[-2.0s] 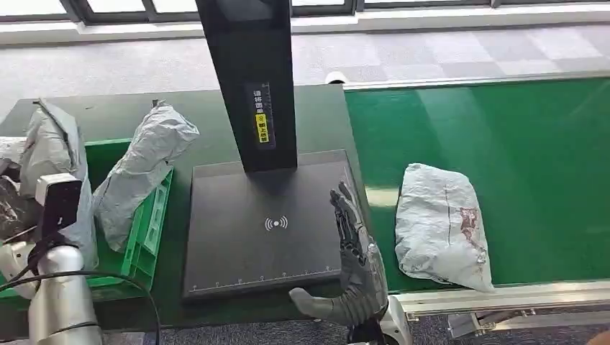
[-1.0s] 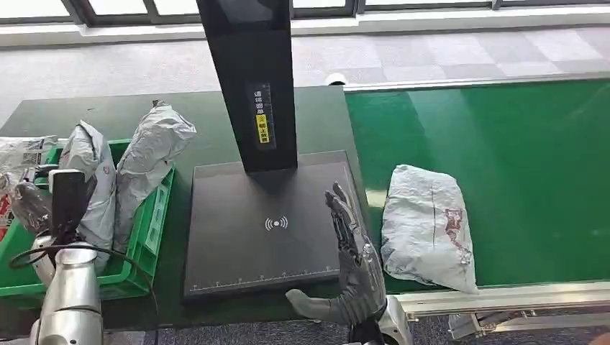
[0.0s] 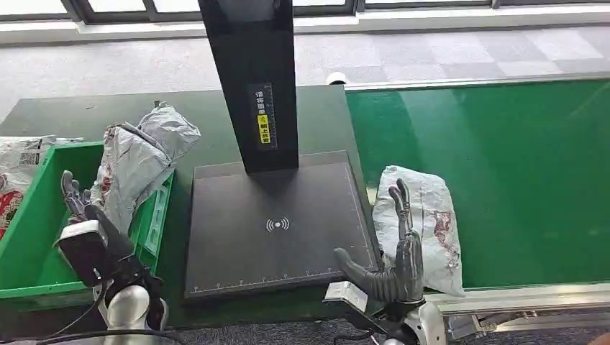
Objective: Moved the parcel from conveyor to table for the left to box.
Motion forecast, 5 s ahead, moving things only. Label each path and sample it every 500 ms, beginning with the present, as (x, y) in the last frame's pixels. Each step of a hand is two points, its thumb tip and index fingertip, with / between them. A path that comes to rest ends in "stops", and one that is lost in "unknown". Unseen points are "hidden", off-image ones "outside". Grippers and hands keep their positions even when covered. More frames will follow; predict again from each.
grey plastic parcel with red mark: (417, 229) (412, 228) (408, 227) (402, 225) (397, 222) (397, 222) (407, 219) (386, 218) (363, 196) (329, 191) (320, 196)
left robot hand: (91, 206)/(67, 172) (83, 225)/(88, 169) (95, 226)/(100, 172) (107, 215)/(111, 165) (118, 211)/(121, 163) (121, 210)/(125, 164) (116, 218)/(120, 171) (113, 222)/(117, 174) (119, 215)/(122, 166) (133, 205)/(138, 157) (139, 202)/(144, 156)
right robot hand: (336, 251)/(400, 180) (404, 246)/(456, 194) (422, 254)/(452, 207) (411, 255)/(439, 210) (405, 247)/(414, 232) (408, 249)/(414, 234) (417, 234)/(420, 223) (421, 224)/(422, 211) (402, 191)/(401, 175) (360, 170)/(356, 157) (348, 171)/(342, 158)

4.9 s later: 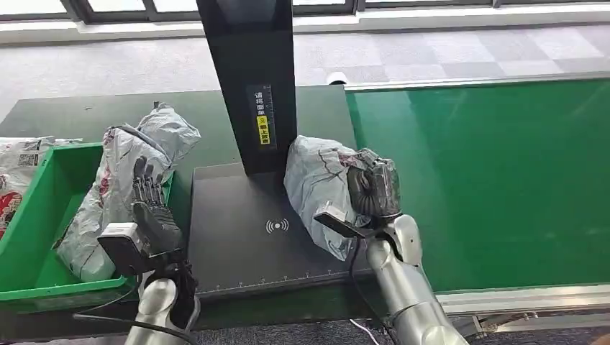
grey plastic parcel with red mark: (324, 194) (304, 202) (282, 209) (268, 216) (267, 220) (269, 221) (271, 220) (273, 218) (275, 215) (269, 211) (247, 205)
left robot hand: (136, 204)/(141, 157) (150, 195)/(155, 152) (149, 201)/(153, 157) (142, 210)/(145, 167) (134, 221)/(137, 172) (203, 226)/(193, 169) (251, 231)/(238, 175) (273, 239)/(264, 188) (295, 246)/(291, 201) (272, 240)/(264, 200) (233, 234)/(222, 198)
right robot hand: (353, 170)/(347, 157) (328, 174)/(324, 159) (301, 179)/(298, 141) (283, 191)/(290, 139) (283, 215)/(311, 145) (303, 237)/(363, 157) (314, 245)/(391, 160) (317, 245)/(399, 156) (319, 245)/(408, 152) (321, 251)/(413, 158) (325, 257)/(420, 164)

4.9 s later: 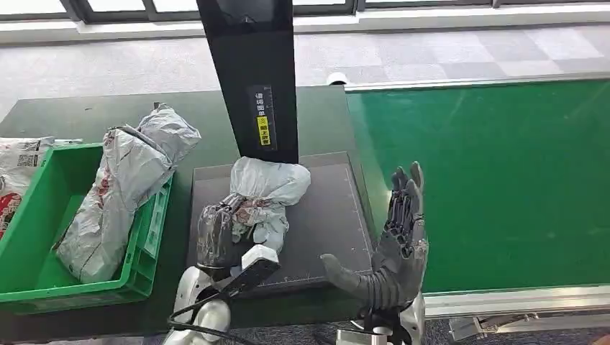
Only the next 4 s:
grey plastic parcel with red mark: (264, 207) (177, 199) (91, 192) (73, 191) (87, 197) (85, 207) (86, 210) (85, 212) (82, 214)
long grey plastic parcel: (110, 200) (110, 200) (110, 200) (110, 200) (106, 202) (101, 205) stops
left robot hand: (254, 234)/(243, 198) (149, 234)/(139, 197) (45, 234)/(35, 196) (24, 224)/(20, 192) (64, 209)/(45, 181) (55, 220)/(54, 194) (62, 239)/(68, 201) (55, 251)/(74, 192) (38, 258)/(71, 179)
right robot hand: (323, 256)/(417, 163) (331, 262)/(434, 166) (340, 268)/(451, 170) (344, 268)/(458, 170) (344, 262)/(458, 164) (339, 261)/(451, 163) (337, 266)/(448, 169) (341, 270)/(450, 174) (346, 273)/(455, 178)

